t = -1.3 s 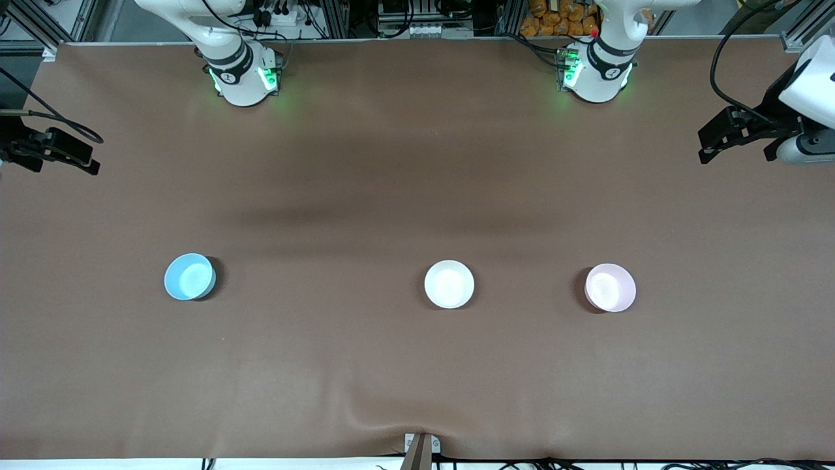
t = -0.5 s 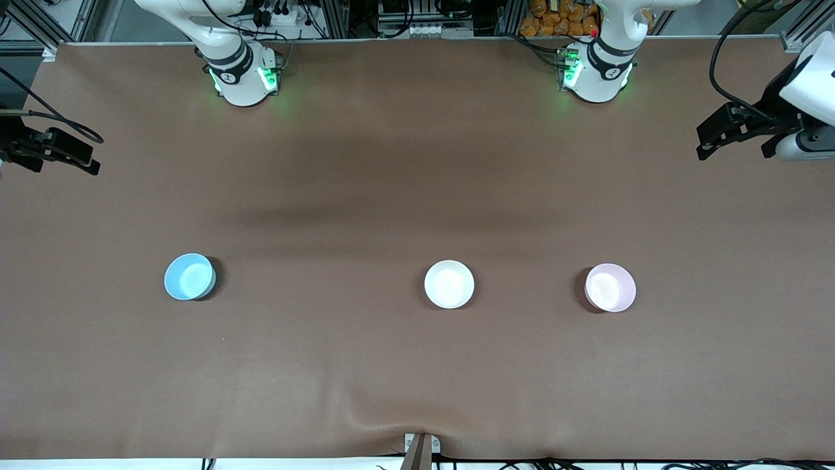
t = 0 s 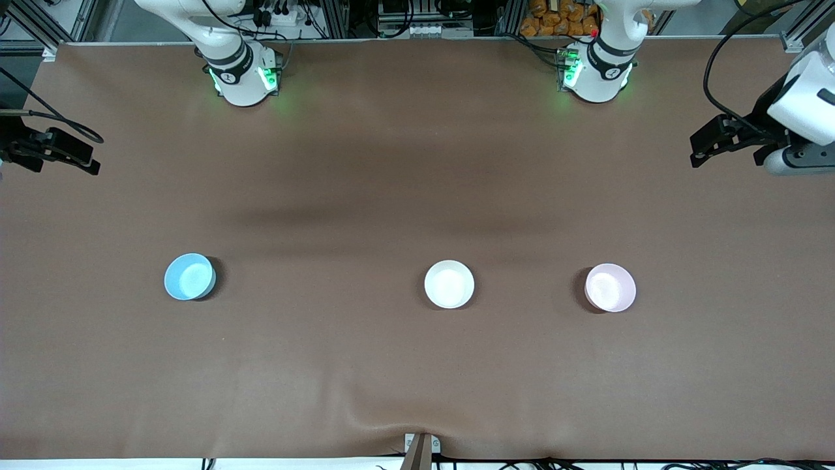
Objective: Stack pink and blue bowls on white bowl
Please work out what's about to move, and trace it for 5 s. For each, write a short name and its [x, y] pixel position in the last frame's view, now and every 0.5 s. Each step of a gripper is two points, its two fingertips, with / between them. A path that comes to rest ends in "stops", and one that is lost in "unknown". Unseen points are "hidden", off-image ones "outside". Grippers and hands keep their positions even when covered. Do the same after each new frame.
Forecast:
pink bowl: [609, 287] [609, 287] [609, 287] [609, 287] [609, 287] [609, 287] [609, 287] [609, 287] [609, 291] [589, 286] [532, 265]
robot's left gripper: [695, 163]/[753, 161] [689, 169]/[745, 167] [692, 174]/[749, 171] [713, 199]/[768, 194] [641, 279]/[685, 277] [616, 284]/[653, 285] [619, 295]/[650, 294] [614, 299]/[637, 298] [626, 299]/[629, 299] [614, 287]/[615, 287] [548, 266]/[549, 266]

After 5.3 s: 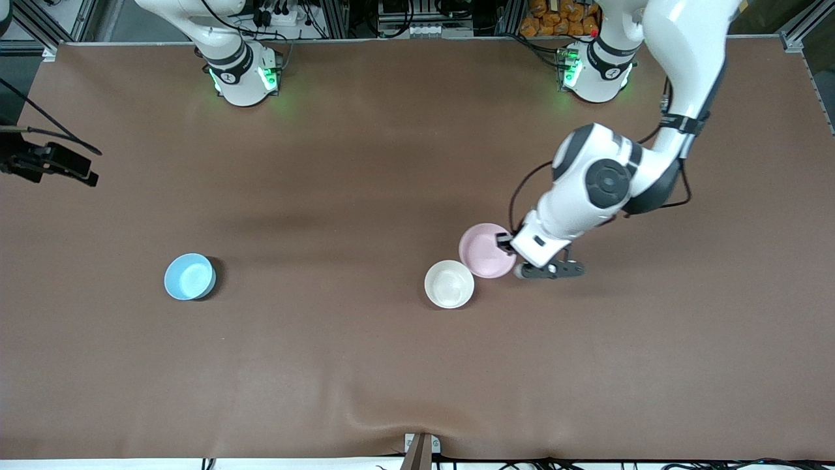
pink bowl: [488, 251] [474, 259] [459, 268] [450, 275] [449, 279] stops
blue bowl: [190, 277] [190, 277] [190, 277] [190, 277] [190, 277] [190, 277] [190, 277] [190, 277] [192, 275] [193, 273] [215, 270]
robot's left gripper: [510, 251]/[511, 251] [472, 248]/[473, 248] [473, 265]/[474, 265] [471, 276]/[472, 276] [471, 281]/[472, 281] [457, 281]/[471, 281] [468, 287]/[507, 284] [593, 270]/[638, 257] [652, 225]/[704, 215] [684, 213]/[739, 206] [687, 184]/[740, 176]
robot's right gripper: [43, 178]/[94, 181] [62, 213]/[109, 217] [67, 223]/[113, 228] [75, 234]/[117, 241] [115, 251]/[152, 257] [117, 261]/[150, 269] [128, 268]/[161, 275] [145, 266]/[177, 272] [157, 266]/[180, 271] [168, 266]/[169, 266] [173, 265]/[174, 265]

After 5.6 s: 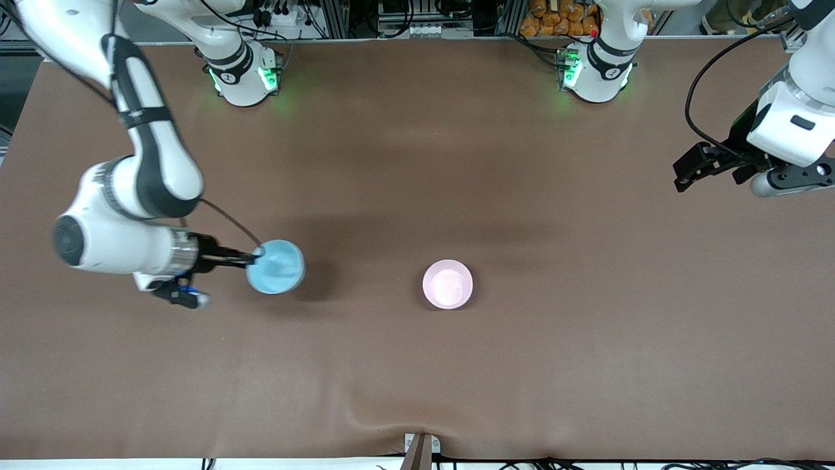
blue bowl: [275, 266] [351, 272] [408, 275] [430, 275] [437, 278] [443, 280] stops
robot's left gripper: [680, 187]/[733, 180] [677, 193]/[729, 185] [674, 196]/[726, 189] [673, 201]/[725, 194] [672, 206]/[724, 200] [674, 213]/[726, 207] [674, 216]/[726, 209] stops
robot's right gripper: [250, 258]/[251, 259] [332, 259]/[332, 260] [396, 260]/[397, 260] [416, 259]/[416, 259] [423, 260]/[424, 261] [427, 263]/[428, 263] [419, 266]/[429, 273] [359, 276]/[389, 294] [228, 271]/[262, 281] [124, 216]/[167, 219] [67, 167]/[116, 165]

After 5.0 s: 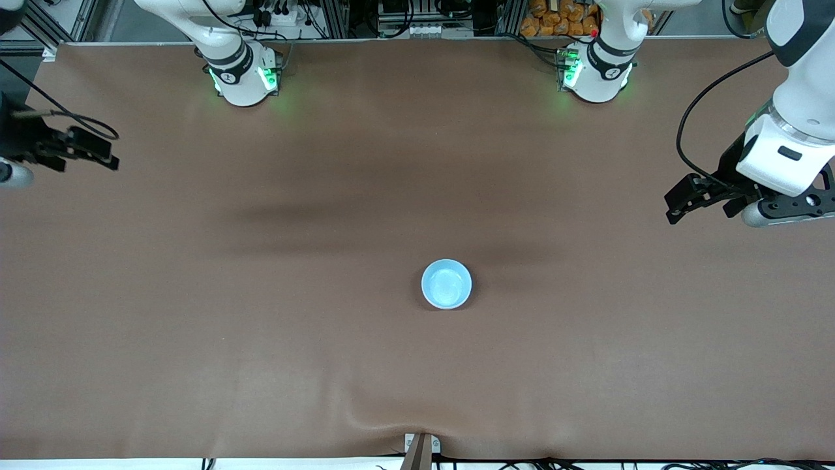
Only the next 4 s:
robot's left gripper: [672, 220]/[724, 213] [672, 220]/[724, 213] [672, 220]/[724, 213] [673, 220]/[724, 213] [672, 220]/[723, 213] [654, 216]/[706, 212] [619, 219]/[669, 217] [599, 220]/[648, 220] [639, 210]/[690, 206]

